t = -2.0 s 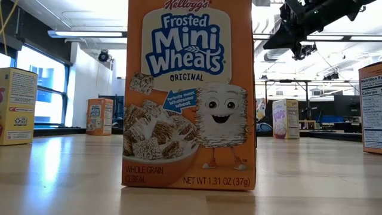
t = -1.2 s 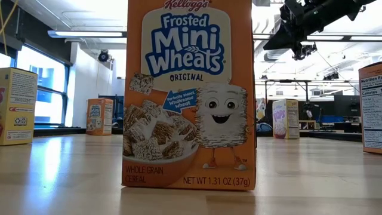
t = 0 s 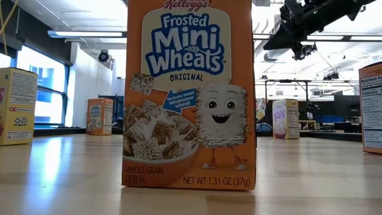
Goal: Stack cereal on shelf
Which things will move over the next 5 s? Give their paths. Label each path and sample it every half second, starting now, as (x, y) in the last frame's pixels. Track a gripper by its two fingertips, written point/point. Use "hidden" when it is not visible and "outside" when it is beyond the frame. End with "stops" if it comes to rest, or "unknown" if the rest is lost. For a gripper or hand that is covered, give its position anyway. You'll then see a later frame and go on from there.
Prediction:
robot's left gripper: outside (158, 15)/(168, 5) (182, 27)/(192, 17) (184, 42)/(195, 33) (181, 46)/(194, 34) (179, 25)/(190, 12) (187, 8)/outside (183, 38)/(184, 37) (149, 28)/(150, 28) (137, 28)/(137, 28) (172, 45)/(172, 45)
robot's right gripper: (260, 56)/(260, 56) (260, 55)/(260, 55) (260, 55)/(260, 55) (260, 55)/(260, 55) (259, 54)/(259, 54) (259, 53)/(259, 53) (253, 44)/(253, 44) (229, 38)/(229, 38) (190, 59)/(190, 59) (182, 62)/(182, 62) (221, 36)/(221, 36)

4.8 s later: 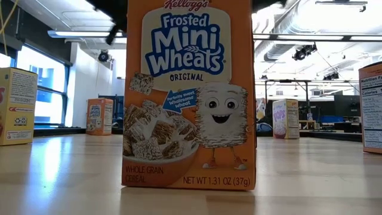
robot's left gripper: (157, 36)/(157, 36) (186, 55)/(186, 55) (188, 66)/(188, 66) (193, 64)/(193, 64) (187, 51)/(187, 51) (177, 44)/(177, 44) (178, 46)/(178, 46) (178, 45)/(178, 45) (178, 46)/(178, 46) stops
robot's right gripper: (204, 34)/(204, 34) (224, 44)/(224, 44) (220, 46)/(220, 46) (202, 53)/(202, 53) (200, 65)/(200, 65) (199, 64)/(199, 64) (193, 72)/(193, 72) (193, 71)/(193, 71) (196, 73)/(196, 73) (208, 74)/(208, 74) (205, 81)/(205, 81)

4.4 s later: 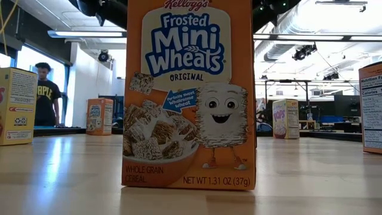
robot's left gripper: (178, 47)/(178, 47) (178, 49)/(178, 49) (177, 49)/(177, 49) (177, 49)/(177, 49) (174, 52)/(174, 52) (169, 52)/(169, 52) (163, 43)/(163, 43) (158, 39)/(158, 39) (159, 38)/(159, 38) (156, 38)/(156, 38) (147, 37)/(147, 37)
robot's right gripper: (205, 69)/(205, 69) (206, 79)/(206, 79) (204, 83)/(204, 83) (206, 82)/(206, 82) (215, 80)/(215, 80) (208, 84)/(208, 84) (209, 82)/(209, 82) (263, 78)/(270, 81) (275, 103)/(290, 104) (276, 111)/(288, 112) (277, 107)/(285, 108)

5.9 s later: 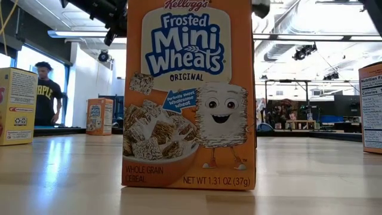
robot's right gripper: (217, 37)/(227, 42) (207, 52)/(217, 56) (202, 56)/(216, 61) (196, 45)/(209, 52) (207, 20)/(208, 22) (202, 61)/(202, 61) (194, 68)/(195, 68) (201, 61)/(201, 61) (214, 67)/(214, 67) (207, 69)/(207, 69) (228, 44)/(228, 44)

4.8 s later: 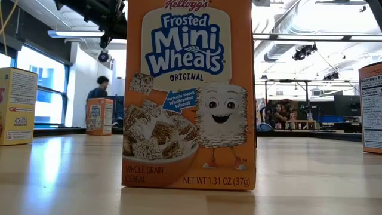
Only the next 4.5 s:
robot's right gripper: (209, 65)/(209, 65) (259, 16)/(259, 16) outside outside outside outside outside outside outside outside

